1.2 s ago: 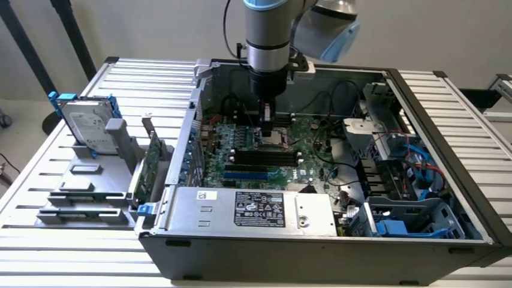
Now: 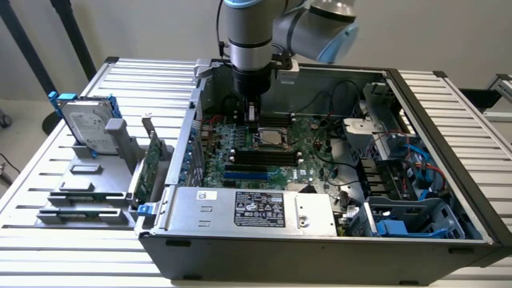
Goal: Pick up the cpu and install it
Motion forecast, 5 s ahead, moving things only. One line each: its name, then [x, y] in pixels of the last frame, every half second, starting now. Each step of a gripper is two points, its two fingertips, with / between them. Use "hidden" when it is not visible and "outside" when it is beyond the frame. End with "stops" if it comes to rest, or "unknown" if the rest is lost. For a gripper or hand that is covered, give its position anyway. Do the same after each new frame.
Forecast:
gripper: [253, 133]/[253, 133] [253, 133]/[253, 133] [253, 133]/[253, 133] [254, 133]/[254, 133] [264, 130]/[264, 129] [274, 126]/[274, 126] [285, 123]/[285, 123] [295, 122]/[295, 122] [305, 122]/[305, 121] [316, 121]/[316, 121] [319, 123]/[319, 123]

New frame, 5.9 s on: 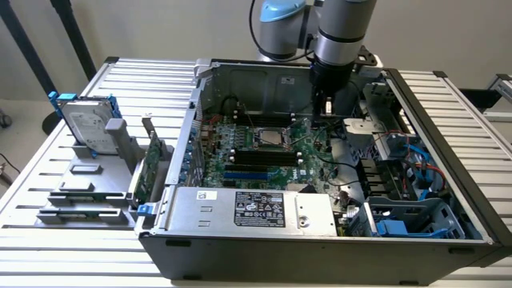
metal CPU socket retention frame: [298, 132] [292, 129] [289, 128] [288, 128] [283, 128] [277, 130] [271, 136] stops
gripper: [315, 127]/[315, 127] [309, 127]/[309, 127] [304, 127]/[304, 127] [299, 127]/[299, 127] [293, 126]/[293, 126] [287, 126]/[287, 126] [280, 127]/[280, 127] [272, 128]/[272, 128] [263, 129]/[263, 129] [258, 131]/[258, 131] [256, 132]/[256, 132]

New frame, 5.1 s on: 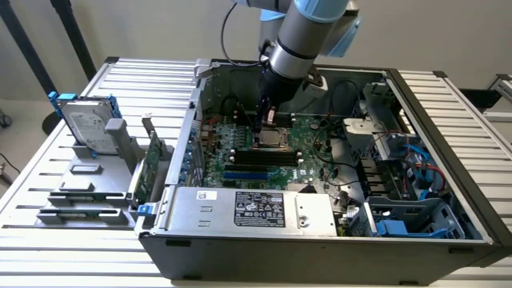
gripper: [256, 132]/[256, 132] [256, 134]/[256, 134] [256, 137]/[256, 137] [256, 138]/[256, 137] [255, 138]/[255, 138] [255, 133]/[255, 133] [253, 131]/[253, 131] [249, 130]/[249, 130] [244, 128]/[244, 127] [238, 127]/[238, 127] [232, 127]/[232, 126]

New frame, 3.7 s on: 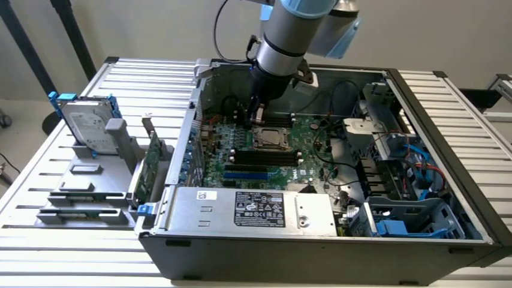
gripper: [247, 129]/[247, 129] [242, 127]/[242, 127] [235, 127]/[235, 127] [230, 126]/[230, 126] [228, 126]/[228, 125] [228, 125]/[228, 124] [229, 124]/[229, 124] [230, 123]/[230, 123] [232, 122]/[232, 121] stops

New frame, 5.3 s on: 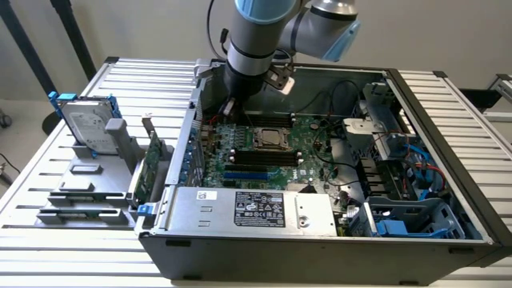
thin metal socket lever: [248, 116] [248, 116] [248, 116] [248, 116] [248, 116] [249, 116] [249, 116] [250, 115] [252, 115] [254, 116] [261, 118]
gripper: [235, 119]/[235, 118] [236, 116]/[236, 116] [236, 113]/[236, 113] [236, 111]/[237, 111] [237, 110]/[237, 110] [238, 110]/[239, 110] [239, 109]/[240, 109] [241, 108]/[241, 107] [244, 107]/[245, 107] [249, 107]/[249, 107] [254, 108]/[254, 107]

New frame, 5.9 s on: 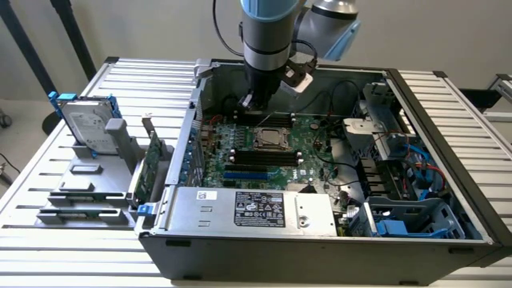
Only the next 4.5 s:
gripper: [262, 110]/[262, 110] [262, 114]/[262, 114] [261, 117]/[261, 117] [256, 119]/[256, 119] [255, 121]/[255, 121] stops

